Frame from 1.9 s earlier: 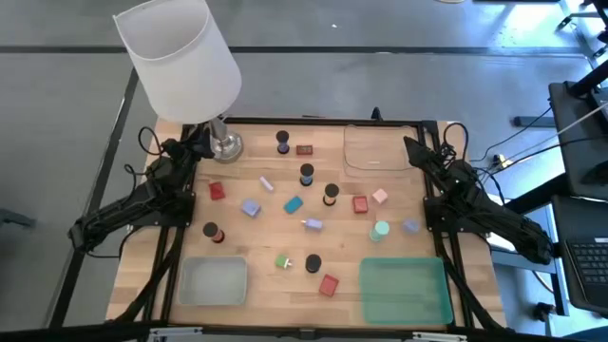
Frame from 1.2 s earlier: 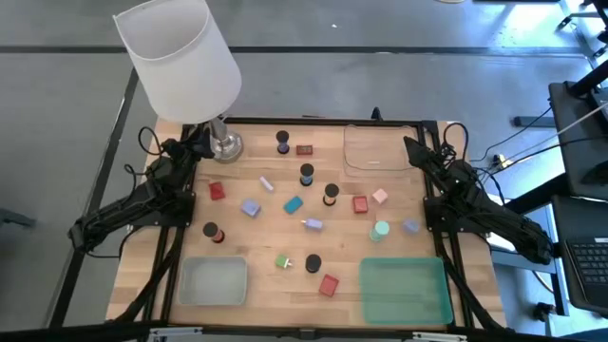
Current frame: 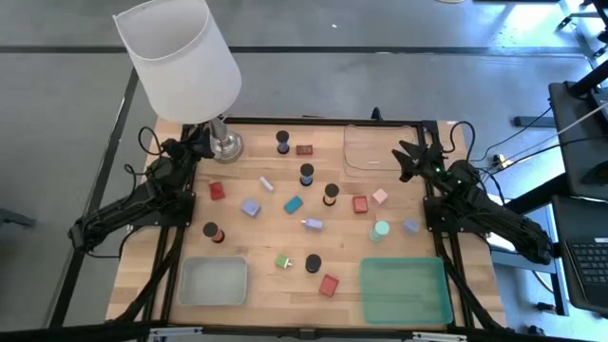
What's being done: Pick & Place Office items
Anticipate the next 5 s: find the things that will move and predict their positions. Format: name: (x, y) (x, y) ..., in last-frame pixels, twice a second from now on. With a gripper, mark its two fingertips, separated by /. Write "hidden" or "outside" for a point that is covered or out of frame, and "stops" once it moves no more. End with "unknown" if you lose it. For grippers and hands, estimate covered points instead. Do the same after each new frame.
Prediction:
robot's right gripper: (400, 141)/(393, 150) (400, 141)/(392, 150) (401, 140)/(396, 146) (410, 134)/(405, 136) (417, 122)/(423, 117) (386, 159)/(394, 151) (380, 190)/(377, 174) (379, 206)/(372, 192) (381, 201)/(374, 188) (384, 205)/(376, 193) (381, 207)/(376, 196)

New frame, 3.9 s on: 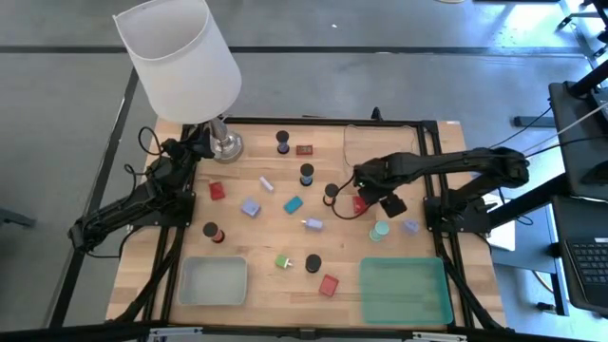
robot's right gripper: (381, 200)/(374, 187) (385, 204)/(377, 192) (382, 208)/(375, 196) (379, 204)/(376, 194) (359, 184)/(359, 173) (363, 147)/(369, 138) (378, 155)/(388, 150) (379, 150)/(389, 148) (380, 146)/(392, 145) (369, 143)/(382, 142) (343, 171)/(354, 170)

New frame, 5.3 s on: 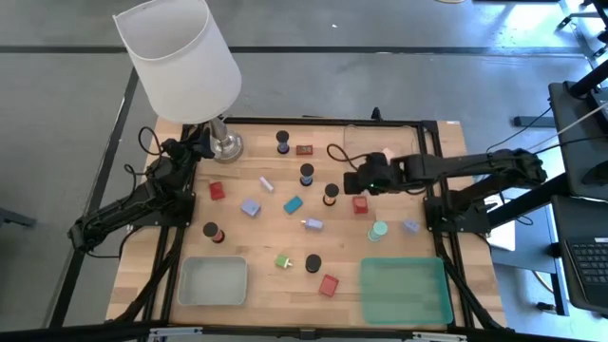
robot's right gripper: (350, 186)/(363, 186) (356, 193)/(369, 193) (356, 197)/(370, 196) (353, 191)/(366, 193) (355, 198)/(374, 196) (348, 200)/(367, 197) (345, 198)/(363, 194) (346, 207)/(364, 201) (348, 210)/(366, 204) (352, 209)/(362, 206) (360, 196)/(371, 195)

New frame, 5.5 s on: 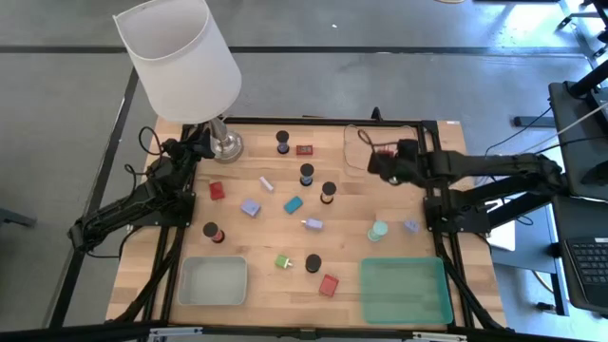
small red box: (384, 158) hidden (359, 156) (356, 157) stops
robot's right gripper: (379, 158)/(390, 160) (371, 147)/(383, 148) (352, 155)/(362, 155) (349, 154)/(360, 154) (346, 153)/(361, 152) (356, 139)/(370, 137) (384, 189)/(399, 184) (400, 212)/(413, 202) (398, 227)/(409, 217) (398, 228)/(409, 217) (403, 236)/(411, 223)

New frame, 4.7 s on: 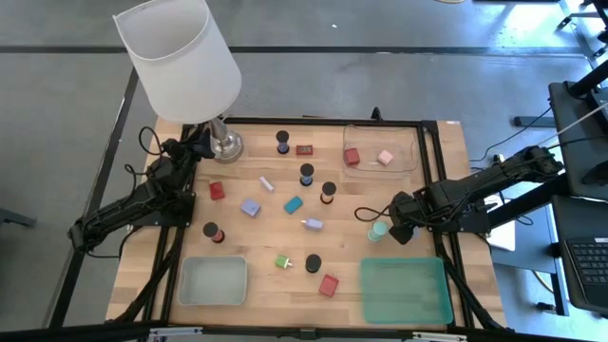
lavender block: (410, 226) hidden hidden hidden (388, 164) hidden hidden hidden hidden hidden hidden
robot's right gripper: (401, 232)/(411, 221) (403, 236)/(411, 223) (403, 235)/(410, 225) (401, 231)/(405, 227) (389, 181)/(394, 176) (382, 147)/(389, 143) (361, 150)/(367, 147) (361, 150)/(367, 147) (361, 146)/(368, 142) (362, 144)/(373, 138) (370, 171)/(378, 161)

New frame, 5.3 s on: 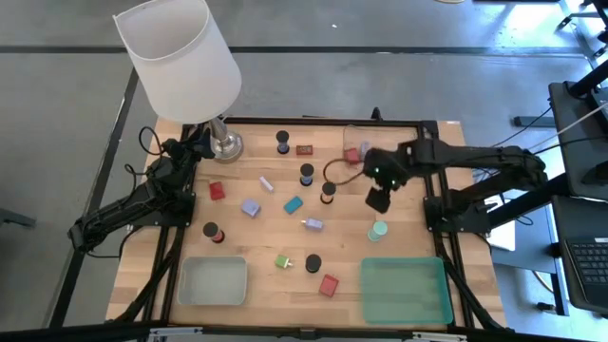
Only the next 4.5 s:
mint green cylinder: (377, 231) (377, 231) (377, 231) (377, 231) (377, 231) (384, 233) (390, 243) hidden hidden hidden
robot's right gripper: (371, 197)/(376, 184) (364, 206)/(381, 197) (368, 223)/(385, 212) (373, 236)/(390, 224) (377, 234)/(387, 227) (379, 228)/(388, 223) (409, 255)/(416, 248) (438, 271)/(445, 262) (432, 276)/(439, 266) (426, 281)/(433, 271)

